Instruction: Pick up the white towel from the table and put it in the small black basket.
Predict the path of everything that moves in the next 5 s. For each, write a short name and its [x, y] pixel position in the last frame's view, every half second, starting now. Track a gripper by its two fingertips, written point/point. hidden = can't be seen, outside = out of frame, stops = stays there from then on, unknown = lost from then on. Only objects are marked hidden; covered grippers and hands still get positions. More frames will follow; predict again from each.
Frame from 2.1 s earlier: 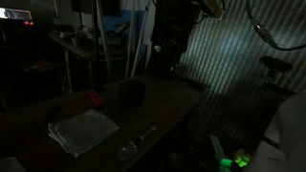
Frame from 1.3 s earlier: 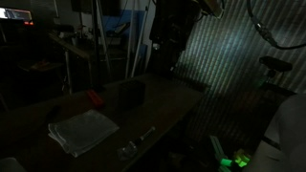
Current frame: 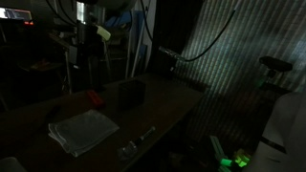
white towel: [83, 132] [83, 132] [83, 132] [83, 132] [84, 131] [86, 130] [90, 125] [111, 90] [127, 78] [128, 85] [126, 90]
gripper: [96, 67]/[81, 74] [84, 91]/[70, 101] [86, 108]/[74, 119] [90, 114]/[80, 125] [89, 120]/[80, 129] [86, 124]/[83, 126] [87, 115]/[86, 116] [107, 79]/[105, 80] [129, 63]/[128, 64] [129, 78]/[128, 79] [130, 84]/[129, 85]

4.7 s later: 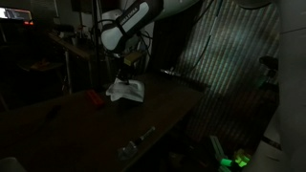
white towel: [126, 90] [126, 90] [123, 93] stops
gripper: [130, 83]/[129, 85] [129, 85]/[128, 86] [127, 90]/[126, 92] [126, 93]/[121, 97] [130, 73]/[120, 79] [125, 64]/[117, 68] [119, 76]/[117, 77] [120, 87]/[120, 87] [120, 88]/[120, 88] [123, 85]/[123, 85] [125, 89]/[125, 89]

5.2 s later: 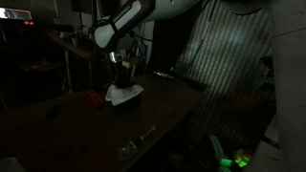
gripper: [126, 93]/[126, 93] [127, 97]/[127, 97] [126, 92]/[126, 92] [124, 77]/[124, 77] [126, 85]/[126, 86] [125, 97]/[125, 98] [125, 106]/[124, 106] [123, 108]/[123, 108] [121, 106]/[121, 106] [120, 97]/[120, 98] [121, 95]/[121, 95]

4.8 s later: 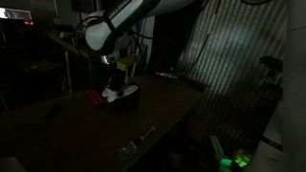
white towel: [120, 93] [120, 90] [121, 88] [122, 85] [122, 85] [122, 85] [121, 86] [121, 87] stops
gripper: [121, 96]/[121, 96] [121, 94]/[121, 94] [124, 87]/[124, 88] [125, 84]/[125, 84] [126, 83]/[126, 83] [127, 83]/[127, 83] [126, 80]/[126, 80] [126, 84]/[126, 84] [124, 88]/[124, 88] stops

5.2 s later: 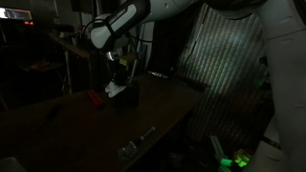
gripper: [125, 89]/[125, 89] [124, 84]/[123, 84] [117, 74]/[117, 74] [104, 74]/[104, 74] [105, 84]/[105, 84] [110, 93]/[110, 93] [107, 84]/[105, 91] [102, 78]/[101, 89] [108, 76]/[110, 86] [109, 78]/[111, 88] [107, 76]/[111, 86]

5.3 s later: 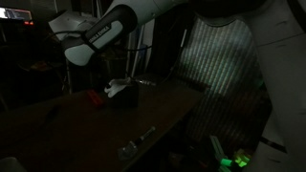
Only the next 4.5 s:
gripper: [105, 77]/[110, 87] [105, 78]/[109, 88] [108, 80]/[112, 89] [112, 83]/[116, 92] [114, 84]/[117, 93] [114, 84]/[117, 92] [112, 81]/[115, 89] [109, 84]/[111, 92] [109, 85]/[112, 92] [110, 87]/[113, 94]

